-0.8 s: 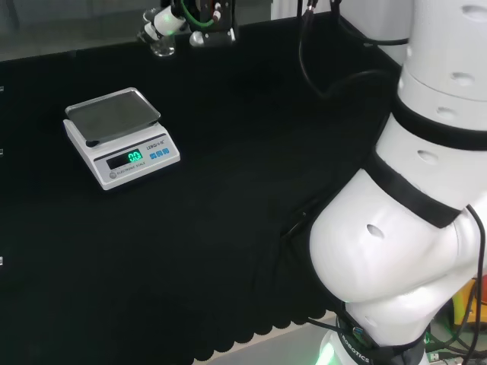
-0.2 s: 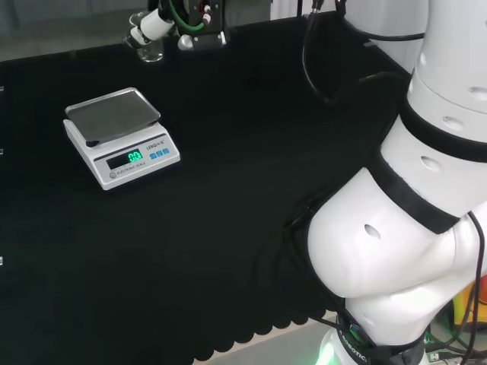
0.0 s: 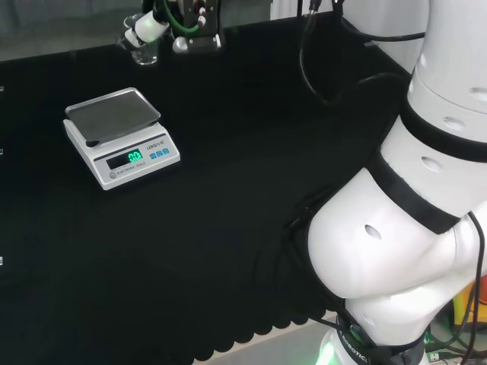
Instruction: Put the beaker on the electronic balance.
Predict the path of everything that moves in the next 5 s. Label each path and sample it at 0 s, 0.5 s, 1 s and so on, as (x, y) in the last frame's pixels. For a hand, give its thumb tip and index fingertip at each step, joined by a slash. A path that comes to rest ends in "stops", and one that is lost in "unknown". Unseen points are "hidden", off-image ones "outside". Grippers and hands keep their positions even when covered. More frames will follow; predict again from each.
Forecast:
clear glass beaker: (141, 40) (128, 68) (102, 78) (86, 87) (91, 90) (102, 93) (105, 96) (107, 99) (110, 97) (113, 95) (114, 94)
robot hand: (121, 44)/(129, 25) (107, 70)/(116, 52) (81, 81)/(91, 63) (65, 90)/(75, 72) (70, 94)/(79, 77) (82, 96)/(91, 79) (85, 100)/(94, 83) (88, 102)/(97, 85) (98, 104)/(105, 84) (94, 91)/(105, 63) (95, 58)/(109, 26)

